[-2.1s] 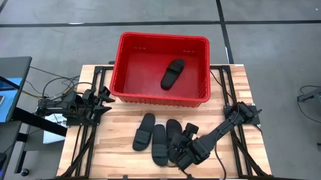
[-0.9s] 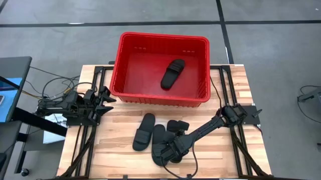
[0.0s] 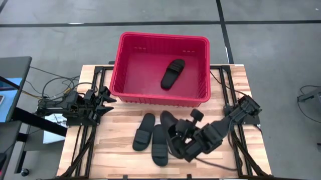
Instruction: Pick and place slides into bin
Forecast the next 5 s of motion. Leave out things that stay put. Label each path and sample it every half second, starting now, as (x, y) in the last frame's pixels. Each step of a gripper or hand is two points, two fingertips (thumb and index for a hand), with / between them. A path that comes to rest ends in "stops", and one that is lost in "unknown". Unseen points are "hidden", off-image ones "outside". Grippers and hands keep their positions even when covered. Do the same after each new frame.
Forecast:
black slide sandal: (172, 134) (170, 99) (181, 68) (191, 66) (192, 70) (191, 70) (191, 68) (191, 67) (190, 73) stops
human hand on the right: outside outside outside outside outside outside (178, 173)/(208, 168) (176, 177)/(207, 166) (176, 177)/(207, 166) (182, 179)/(205, 172) outside
robot's left gripper: (116, 101)/(113, 108) (116, 100)/(114, 106) (116, 94)/(115, 100) (117, 94)/(115, 99) (117, 94)/(115, 99) (116, 93)/(116, 99) (116, 92)/(116, 98) (117, 93)/(117, 98) (117, 93)/(117, 98) (117, 92)/(117, 98) (112, 91)/(112, 97)
robot's right gripper: (178, 124)/(178, 123) (174, 90)/(174, 90) (187, 53)/(187, 53) (193, 60)/(193, 60) (193, 66)/(193, 66) (191, 67)/(191, 67) (190, 64)/(190, 64) (190, 64)/(190, 64) (190, 65)/(190, 64) (190, 67)/(190, 66) (176, 58)/(177, 56)

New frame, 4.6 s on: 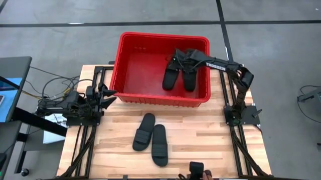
robot's left gripper: (117, 92)/(116, 98) (110, 90)/(110, 97) (109, 107)/(105, 113) (104, 101)/(101, 106) (111, 100)/(108, 106) (118, 118)/(114, 122) (119, 133)/(115, 138) (121, 130)/(116, 135) (113, 130)/(106, 134) (122, 124)/(119, 131) (130, 139)/(129, 146)
robot's right gripper: (188, 66)/(188, 64) (172, 57)/(173, 56) (171, 99)/(170, 97) (179, 113)/(179, 111) (185, 125)/(185, 123) (189, 127)/(188, 125) (188, 129)/(187, 126) (189, 133)/(189, 131) (190, 135)/(189, 133) (190, 136)/(190, 133) (194, 146)/(193, 144)

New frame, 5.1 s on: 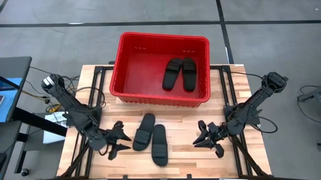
robot's left gripper: (131, 141)/(130, 148) (137, 138)/(138, 143) (140, 134)/(139, 141) (140, 125)/(139, 131) (139, 129)/(137, 135) (145, 122)/(143, 128) (151, 117)/(149, 123) (140, 130)/(137, 135) (136, 111)/(134, 116) (132, 117)/(133, 123) (125, 121)/(128, 126)

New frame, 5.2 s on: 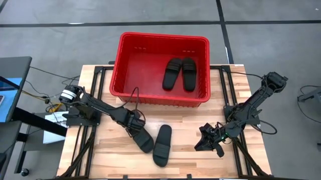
black slide sandal: (140, 136) (139, 136) (139, 139) (141, 143) (139, 142) (137, 141) (137, 139) stops
robot's left gripper: (127, 121)/(130, 126) (130, 120)/(133, 125) (130, 121)/(130, 121) (133, 124)/(133, 124) (130, 123)/(130, 123) (124, 125)/(124, 125) (125, 120)/(125, 120) (125, 119)/(127, 121) (128, 123)/(129, 127) (135, 114)/(135, 116) (137, 112)/(137, 112)

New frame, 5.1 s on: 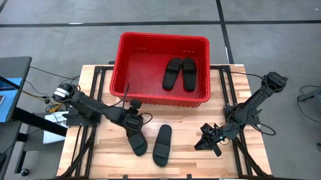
black slide sandal: (135, 136) (136, 137) (137, 141) (139, 151) (140, 154) (141, 157) stops
black slide sandal: (162, 146) (162, 146) (163, 146) (166, 146) (167, 146) stops
robot's left gripper: (137, 111)/(137, 111) (136, 116)/(136, 116) (128, 120)/(128, 120) (121, 141)/(121, 141) (123, 159)/(123, 159) (135, 155)/(135, 155) (140, 146)/(138, 149) (141, 149)/(138, 153) (144, 149)/(141, 153) (147, 151)/(144, 154) (148, 151)/(148, 151)

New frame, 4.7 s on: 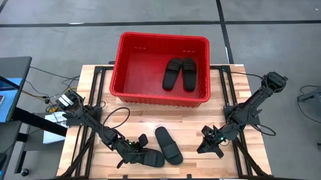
black slide sandal: (144, 156) (141, 156) (141, 151) (146, 128) (151, 90) (143, 65) (140, 55) (138, 63) (137, 67) (138, 68) (137, 71)
robot's left gripper: (146, 153)/(146, 153) (146, 151)/(146, 151) (144, 148)/(144, 148) (146, 123)/(146, 123) (144, 82)/(144, 82) (137, 55)/(137, 55) (135, 45)/(135, 45) (134, 57)/(134, 57) (132, 61)/(132, 61) (135, 62)/(136, 63) (135, 59)/(137, 62)
robot's right gripper: (198, 153)/(197, 152) (198, 153)/(197, 152) (198, 153)/(197, 151) (198, 153)/(198, 151) (197, 151)/(197, 149) (193, 140)/(193, 138) (190, 127)/(191, 126) stops

